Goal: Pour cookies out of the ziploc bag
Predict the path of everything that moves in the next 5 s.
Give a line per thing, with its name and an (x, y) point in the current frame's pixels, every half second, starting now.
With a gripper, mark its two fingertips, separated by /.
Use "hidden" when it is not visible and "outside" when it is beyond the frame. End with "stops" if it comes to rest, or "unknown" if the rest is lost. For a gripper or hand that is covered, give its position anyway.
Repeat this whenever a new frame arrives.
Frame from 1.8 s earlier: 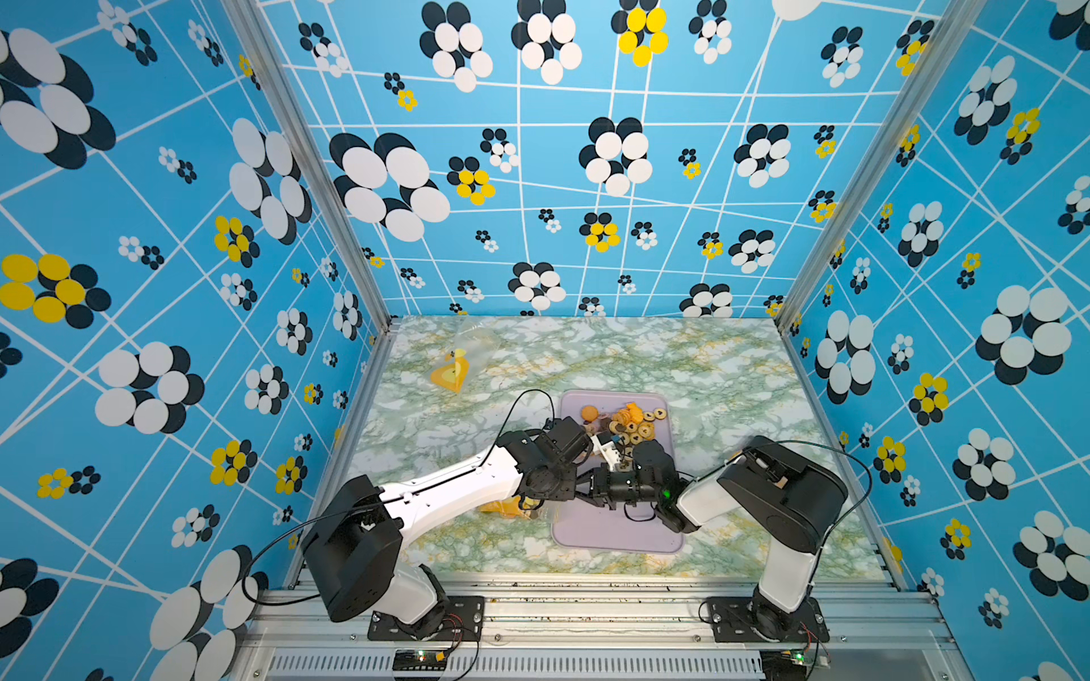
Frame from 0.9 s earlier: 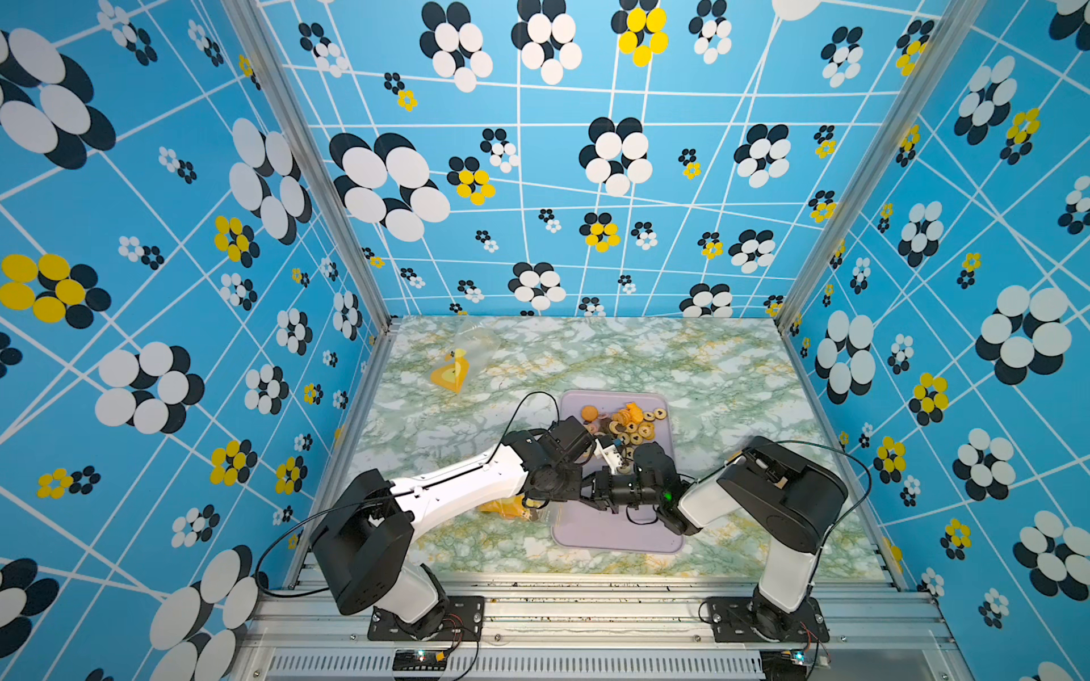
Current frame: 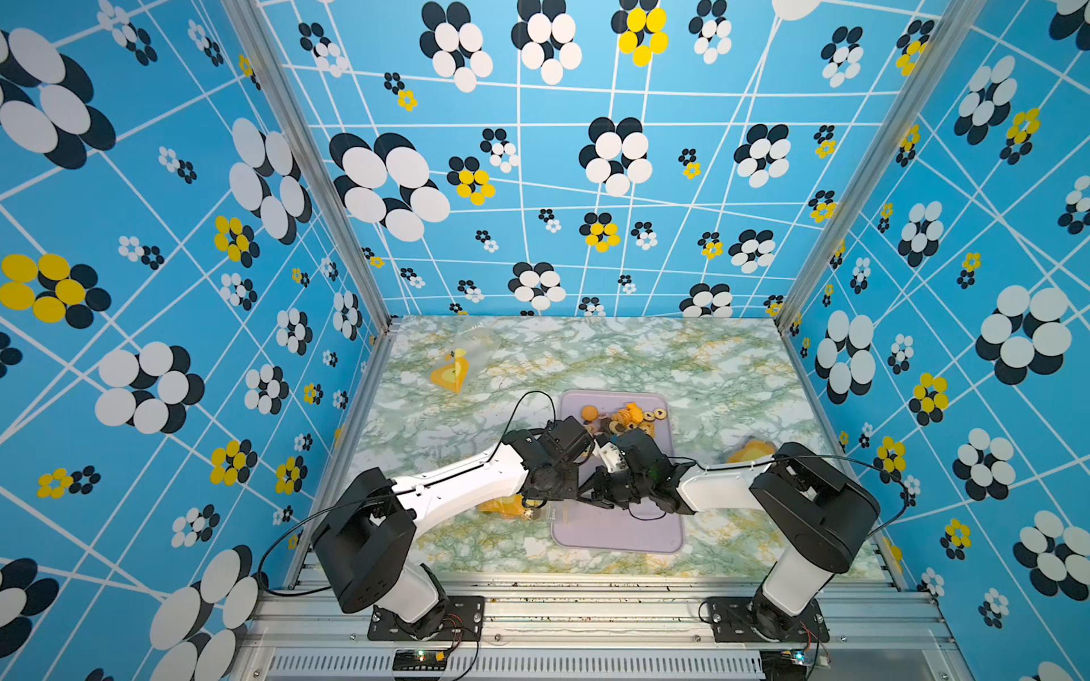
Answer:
clear ziploc bag with yellow print: (523, 501) (521, 501) (518, 498) (517, 496) (516, 494) (514, 491) (513, 489) (513, 490) (507, 479) (507, 460) (518, 449)
batch of small assorted cookies: (509, 502) (509, 502) (509, 501) (509, 499) (508, 498) (508, 495) (508, 494) (506, 495) (497, 487) (497, 469) (511, 456)
robot's left gripper: (559, 489)/(560, 489) (551, 485)/(552, 485) (545, 481)/(546, 481) (531, 473)/(532, 473) (530, 474)/(531, 474) (531, 466)/(532, 466) (537, 460)/(538, 459) (506, 466)/(539, 455) (450, 491)/(485, 461) (447, 485)/(478, 453) (456, 476)/(481, 442)
robot's right gripper: (573, 497)/(574, 497) (577, 500)/(578, 500) (569, 496)/(580, 499) (571, 494)/(586, 496) (566, 473)/(583, 466) (541, 488)/(557, 480) (534, 490)/(543, 485) (538, 489)/(540, 488) (520, 470)/(521, 470) (507, 431)/(507, 432) (536, 421)/(536, 421)

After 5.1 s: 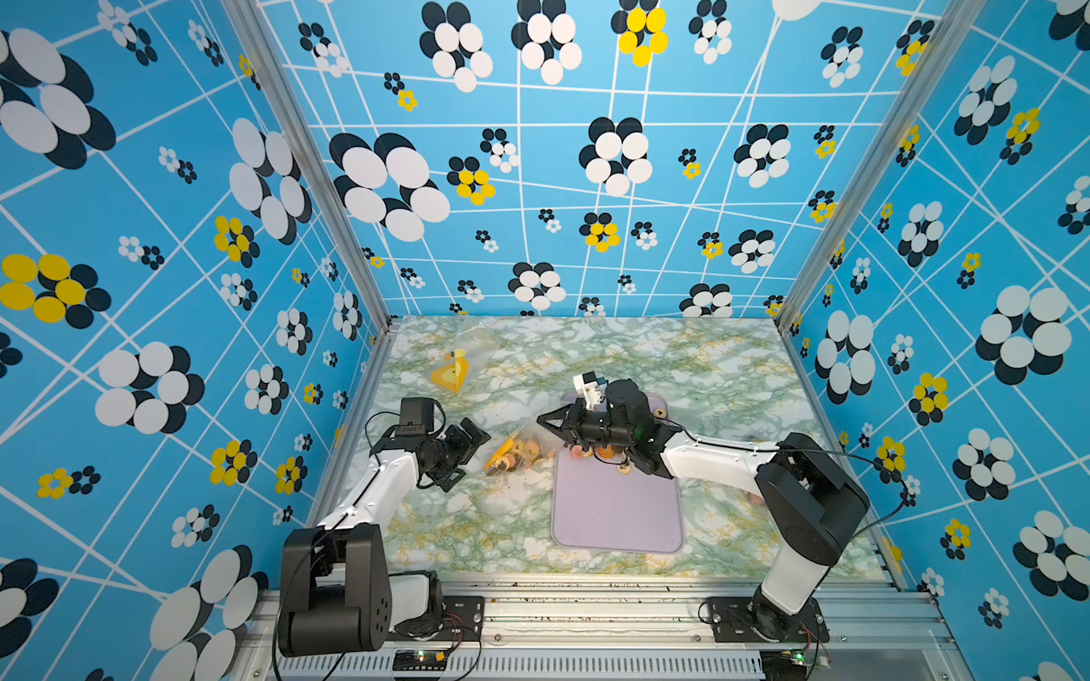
clear ziploc bag with yellow print: (521, 448) (528, 443) (554, 434) (555, 434) (553, 434) (547, 436) (539, 446) (544, 458) stops
batch of small assorted cookies: (514, 455) (520, 450) (545, 441) (546, 441) (545, 441) (539, 443) (529, 453) (531, 465) (533, 470) stops
robot's left gripper: (465, 472)/(489, 437) (496, 464)/(515, 428) (517, 434)/(537, 399) (498, 457)/(520, 444) (513, 462)/(518, 459) (513, 450)/(514, 450) (501, 439)/(502, 439) (505, 442)/(506, 441) (492, 450)/(529, 437) (507, 450)/(527, 443) (491, 470)/(525, 458)
robot's right gripper: (538, 419)/(538, 420) (542, 420)/(543, 420) (577, 420)/(578, 420) (576, 423)/(576, 424) (574, 424)/(575, 424) (563, 413)/(563, 414) (559, 426)/(560, 426) (579, 442)/(580, 443) (587, 452)/(587, 453) stops

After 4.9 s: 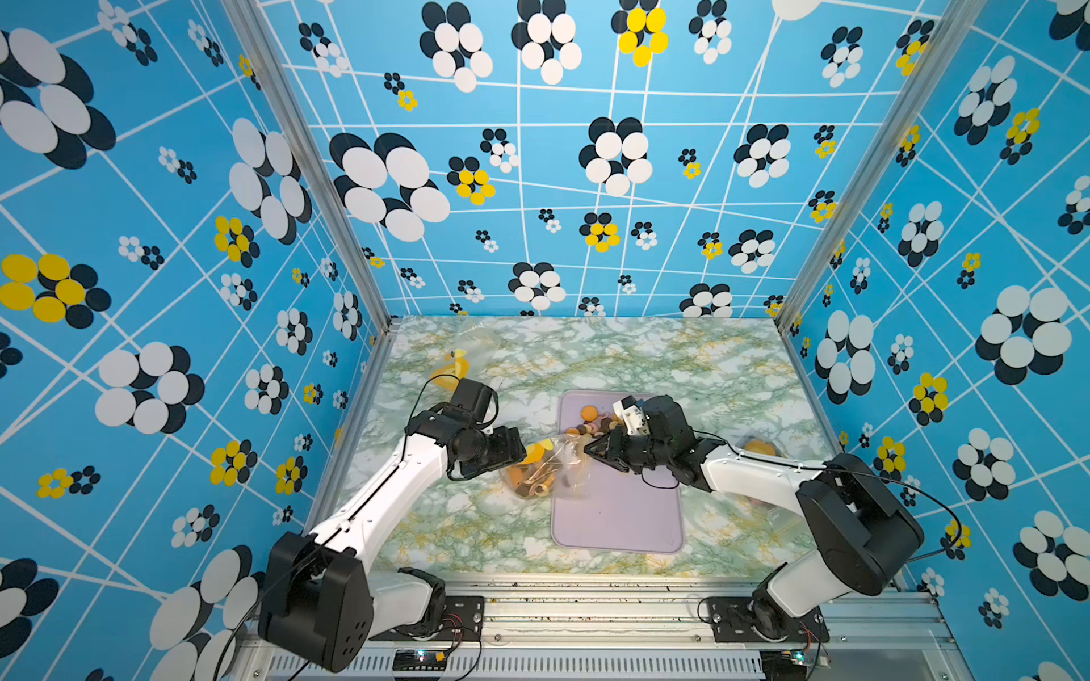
clear ziploc bag with yellow print: (547, 465) (548, 465) (548, 465) (551, 461) (558, 459) (565, 458) (570, 459) (574, 460) (579, 457) stops
batch of small assorted cookies: (530, 475) (533, 475) (533, 475) (536, 469) (541, 464) (550, 464) (560, 466) (571, 468) (578, 467) stops
robot's left gripper: (493, 465)/(526, 454) (500, 483)/(525, 474) (512, 468)/(518, 466) (519, 450)/(520, 450) (534, 440)/(535, 440) (545, 434)/(546, 434) (558, 437)/(559, 437) (565, 435)/(566, 435) (573, 430)/(574, 430) (589, 430)/(589, 430) (579, 424)/(580, 424)
robot's right gripper: (585, 450)/(590, 454) (582, 457)/(586, 461) (583, 458)/(584, 459) (583, 458)/(583, 458) (590, 458)/(591, 458) (595, 457)/(596, 457) (599, 461)/(599, 461) (602, 461)/(602, 461) stops

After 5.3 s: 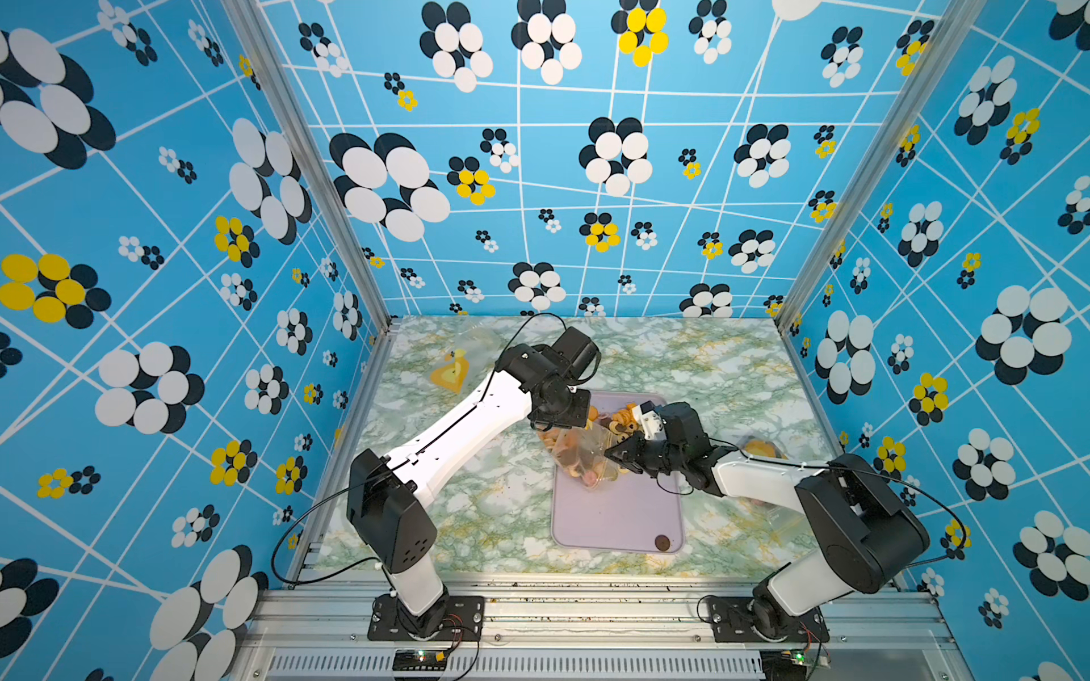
clear ziploc bag with yellow print: (579, 449) (581, 453) (582, 448) (586, 455) (593, 461) (593, 459) stops
batch of small assorted cookies: (579, 458) (582, 463) (584, 460) (589, 466) (594, 473) (596, 472) (597, 471) (599, 471) (602, 473) stops
robot's left gripper: (570, 419)/(571, 419) (574, 422)/(576, 422) (580, 416)/(580, 417) (588, 422)/(589, 422) (605, 430)/(606, 430) (591, 421)/(592, 421) (587, 417)/(588, 417) (605, 416)/(606, 416) (602, 419)/(603, 419) (610, 423)/(611, 424) (612, 433)/(613, 433)
robot's right gripper: (606, 454)/(607, 454) (605, 456)/(605, 457) (602, 450)/(602, 451) (604, 457)/(604, 457) (606, 463)/(606, 464) (608, 463)/(609, 465) (612, 469)/(613, 470) (616, 467)/(616, 468) (618, 470)/(618, 471) (620, 466)/(620, 466) (623, 466)/(632, 472)

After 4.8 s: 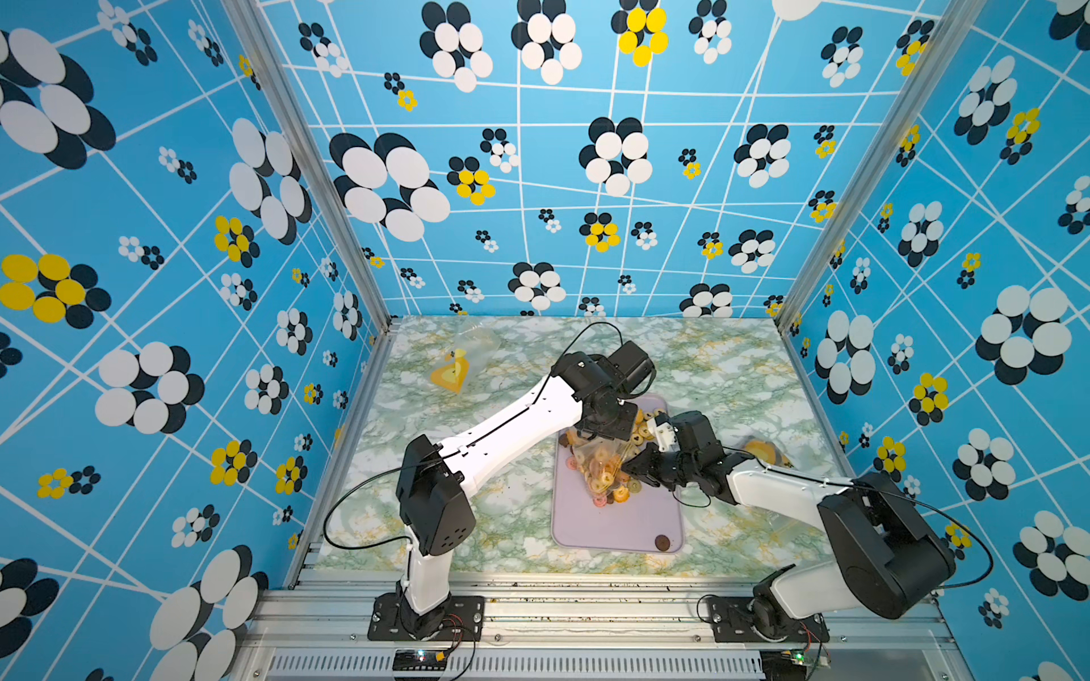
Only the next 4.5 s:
robot's left gripper: (613, 430)/(614, 430) (610, 432)/(611, 432) (565, 412)/(609, 414) (489, 424)/(522, 400) (489, 438)/(513, 409) (493, 433)/(516, 404) (496, 430)/(520, 403) (521, 427)/(550, 405) (549, 419)/(566, 407) (567, 417)/(575, 411)
robot's right gripper: (623, 468)/(623, 468) (627, 460)/(647, 469) (630, 444)/(660, 454) (586, 418)/(625, 417) (548, 411)/(586, 400) (560, 418)/(576, 412) (581, 423)/(582, 422) (600, 443)/(601, 442) stops

